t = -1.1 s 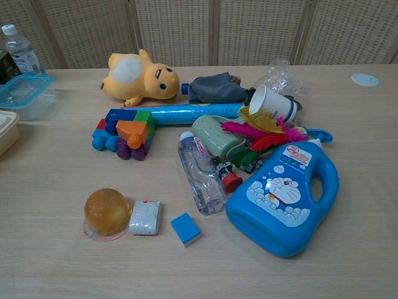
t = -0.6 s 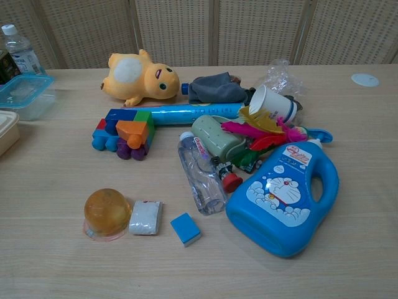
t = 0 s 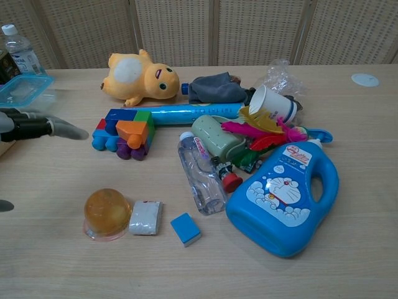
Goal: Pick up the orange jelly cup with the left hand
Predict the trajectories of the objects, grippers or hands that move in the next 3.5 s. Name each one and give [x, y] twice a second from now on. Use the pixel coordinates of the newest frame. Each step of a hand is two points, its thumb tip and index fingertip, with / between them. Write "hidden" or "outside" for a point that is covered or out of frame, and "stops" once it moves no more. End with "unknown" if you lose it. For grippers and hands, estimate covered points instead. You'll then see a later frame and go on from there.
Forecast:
orange jelly cup: [107, 214] [107, 214] [107, 214] [106, 214] [101, 213] [97, 209] [89, 172] [80, 103]
left robot hand: [12, 206]/[87, 135] [44, 237]/[115, 175] [78, 245]/[139, 189] [98, 243]/[142, 198] [100, 233]/[126, 211] [99, 228]/[122, 205] [95, 187]/[112, 164] [90, 118]/[104, 94]

